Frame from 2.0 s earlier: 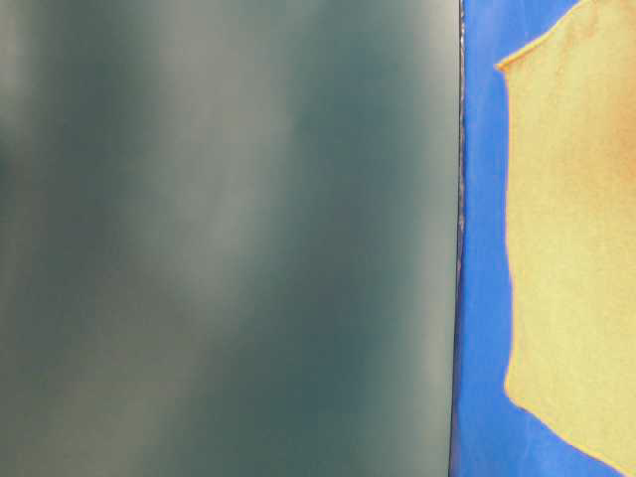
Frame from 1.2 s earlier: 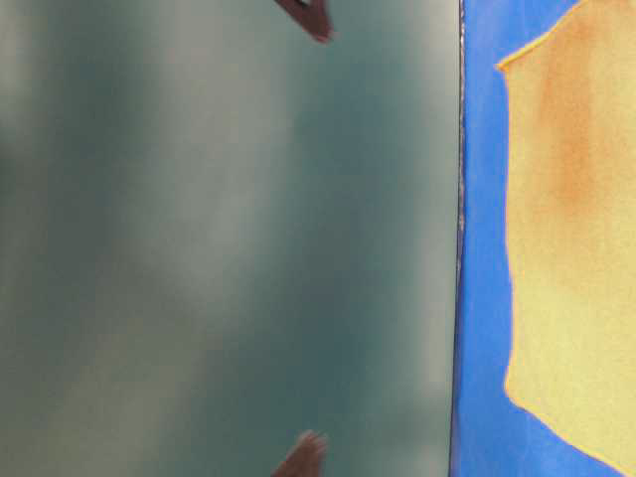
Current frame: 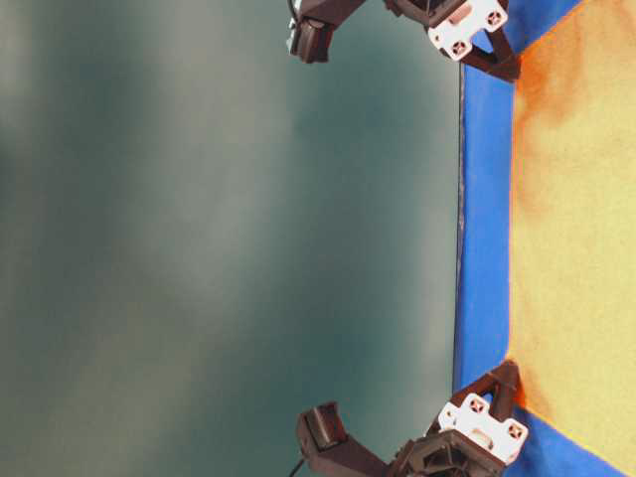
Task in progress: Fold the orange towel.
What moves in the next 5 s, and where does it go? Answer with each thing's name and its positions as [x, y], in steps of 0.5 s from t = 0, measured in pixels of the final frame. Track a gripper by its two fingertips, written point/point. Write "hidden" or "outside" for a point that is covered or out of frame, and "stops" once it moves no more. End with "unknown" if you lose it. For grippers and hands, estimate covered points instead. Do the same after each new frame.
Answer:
orange towel: [579, 234] [573, 234] [542, 238] [558, 237] [580, 233] [602, 230] [611, 229] [611, 229] [612, 230] stops
robot's left gripper: [510, 369]/[515, 365] [500, 371]/[503, 369] [428, 385]/[430, 383] [477, 417]/[481, 417] outside outside [563, 443]/outside [495, 428]/[534, 454] [570, 427]/[622, 443] [573, 418]/[619, 427] [595, 421]/[599, 422]
robot's right gripper: [508, 84]/[502, 74] [487, 88]/[482, 78] [429, 82]/[425, 73] [460, 34]/[456, 31] outside outside outside outside [585, 17]/[550, 11] [604, 15]/[574, 12] [598, 16]/[584, 15]

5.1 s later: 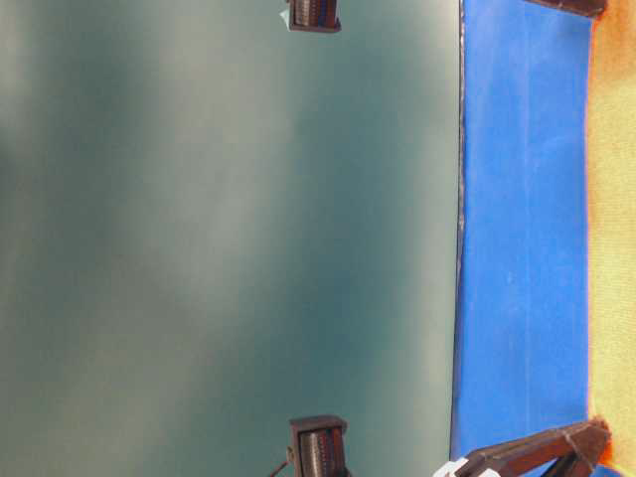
orange towel: [612, 234] [557, 236] [503, 230] [484, 226] [483, 185] [487, 121] [491, 57] [534, 49] [561, 137] [557, 152] [564, 175]
robot's left gripper: [593, 420]/[598, 420] [474, 419]/[477, 419] [377, 421]/[379, 421] [372, 415]/[373, 417] [322, 286]/[323, 287] [346, 131]/[348, 130] [341, 1]/outside outside [584, 180]/[589, 180] [579, 190]/[613, 189] [508, 228]/[553, 236]
robot's right gripper: [598, 15]/[584, 15] [450, 25]/[445, 23] [345, 0]/[346, 2] [340, 12]/[342, 10] [330, 99]/[329, 89] [304, 190]/[303, 179] [305, 130]/[303, 120] [350, 108]/[346, 99] [399, 225]/[392, 214] [404, 229]/[395, 217] [400, 237]/[378, 212]

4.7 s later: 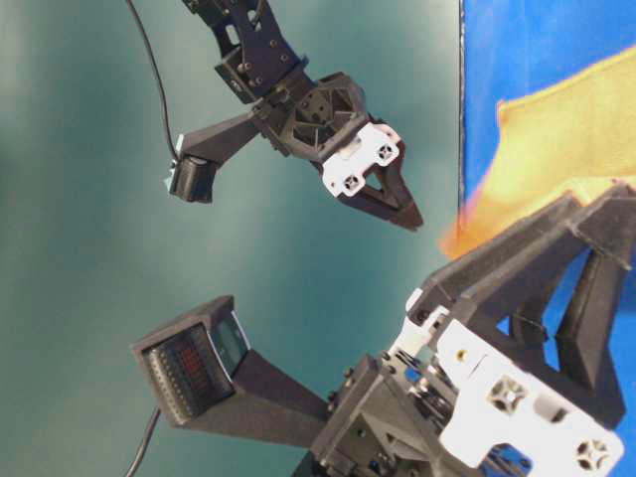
orange towel: [559, 164] [566, 181] [570, 191] [570, 191] [571, 191] [571, 191] [571, 191] [564, 193] [552, 198] [558, 194] [568, 187]
robot's left gripper: [573, 190]/[622, 190] [452, 301]/[482, 322] [311, 421]/[311, 439] [311, 451]/[311, 466] [310, 370]/[312, 364] [433, 288]/[454, 254] [497, 270]/[514, 248] [507, 260]/[509, 257] [459, 265]/[461, 262] [434, 263]/[437, 260] [439, 272]/[442, 271]
robot's right gripper: [412, 239]/[389, 212] [370, 218]/[351, 194] [284, 85]/[283, 80] [309, 23]/[310, 28] [335, 65]/[332, 52] [459, 124]/[445, 97] [516, 137]/[502, 112] [513, 133]/[507, 123] [461, 142]/[457, 131] [432, 137]/[429, 126] [440, 103]/[434, 97]

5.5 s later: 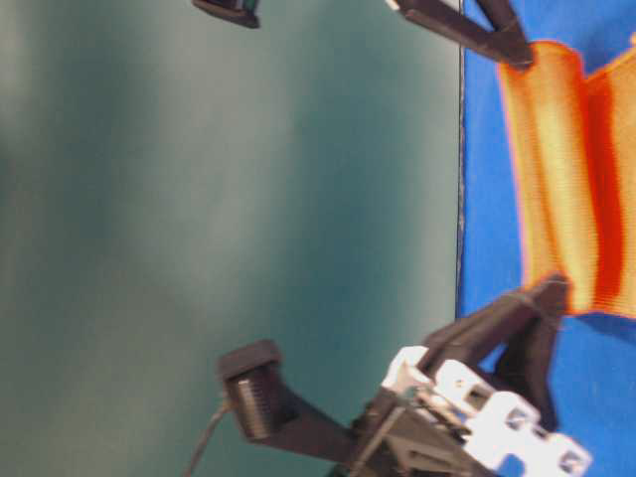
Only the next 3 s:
orange towel: [578, 181] [594, 180] stops
robot's left gripper: [554, 280]/[560, 281] [601, 287]/[615, 289] [518, 310]/[567, 324] [266, 462]/outside outside outside outside
robot's right gripper: [536, 56]/[525, 58] [602, 59]/[587, 62] [552, 52]/[518, 68] outside outside outside outside

